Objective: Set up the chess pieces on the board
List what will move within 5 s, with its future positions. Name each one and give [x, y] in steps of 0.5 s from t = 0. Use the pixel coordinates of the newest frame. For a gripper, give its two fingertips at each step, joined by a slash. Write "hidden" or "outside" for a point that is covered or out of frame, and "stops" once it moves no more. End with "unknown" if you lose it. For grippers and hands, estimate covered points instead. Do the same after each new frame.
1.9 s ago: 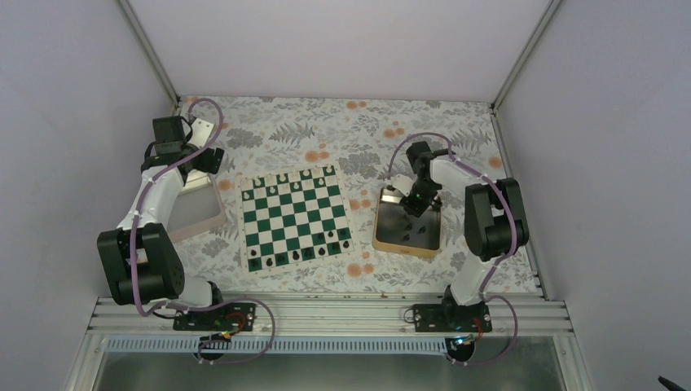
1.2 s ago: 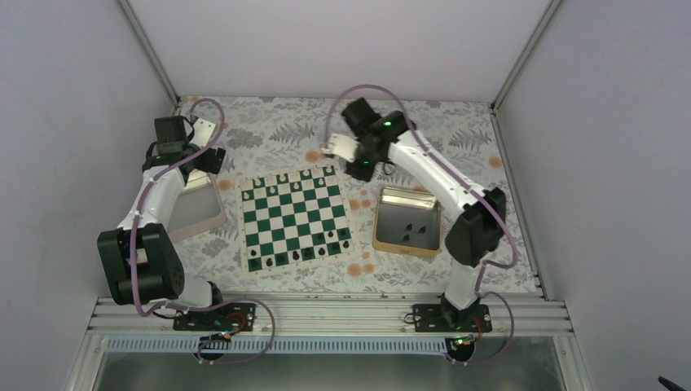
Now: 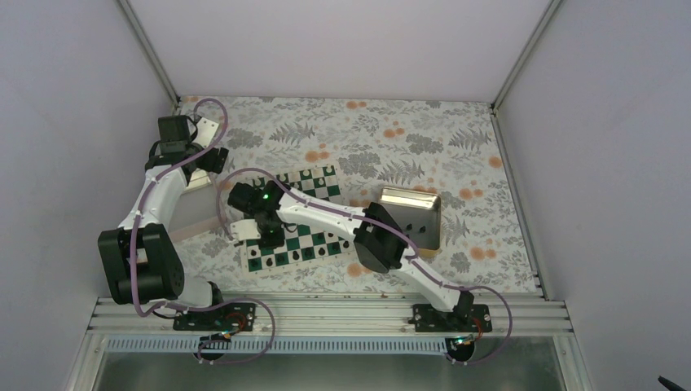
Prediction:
robot's right gripper: [266, 244]/[266, 243] [269, 247]/[269, 246] [270, 248]/[269, 247] [268, 248]/[268, 245] [269, 250]/[268, 245] [270, 241]/[269, 234] [327, 201]/[328, 194] [407, 217]/[412, 211] [409, 224]/[415, 218] [410, 224]/[413, 221] [403, 199]/[404, 198]

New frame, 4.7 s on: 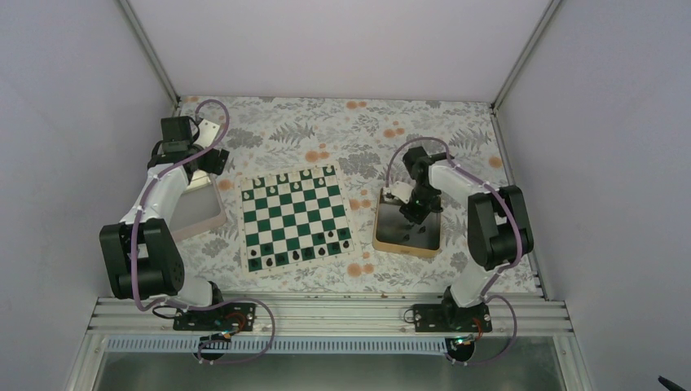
black chess pawn: [408, 226] hidden hidden hidden hidden hidden [280, 246] stops
robot's right gripper: [411, 222]/[413, 221] [367, 181]/[368, 180] [292, 218]/[292, 217] [279, 237]/[279, 236] [278, 242]/[278, 241] [278, 245]/[278, 243] [279, 249]/[279, 242] [287, 211]/[288, 202] [402, 202]/[407, 195] [412, 236]/[417, 229] [407, 237]/[412, 230]

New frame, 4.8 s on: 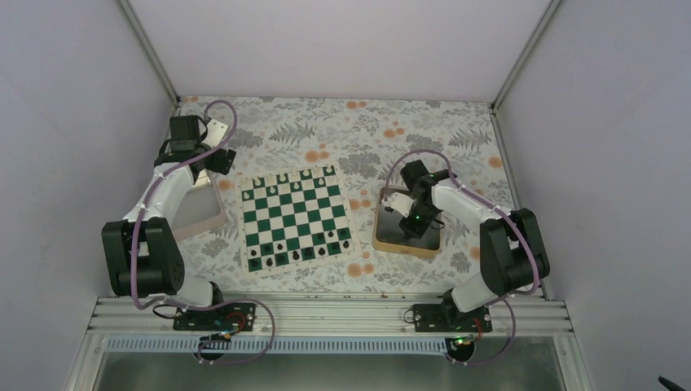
black chess pawn: [406, 238] [406, 238] hidden hidden hidden hidden hidden hidden [293, 243] stops
robot's right gripper: [408, 235]/[414, 228] [407, 235]/[409, 232] [404, 201]/[405, 200] [329, 194]/[330, 193] [295, 230]/[295, 229] [292, 241]/[292, 239] [292, 245]/[292, 243] [292, 247]/[291, 238] [317, 192]/[319, 184] [416, 208]/[422, 202] [421, 230]/[428, 223]

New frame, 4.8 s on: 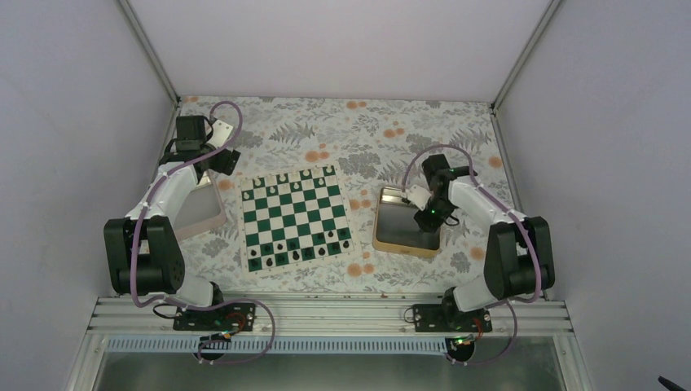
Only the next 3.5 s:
robot's right gripper: [423, 229]/[430, 222] [421, 229]/[425, 225] [397, 189]/[398, 187] [320, 206]/[321, 204] [303, 233]/[303, 231] [304, 238]/[304, 236] stops

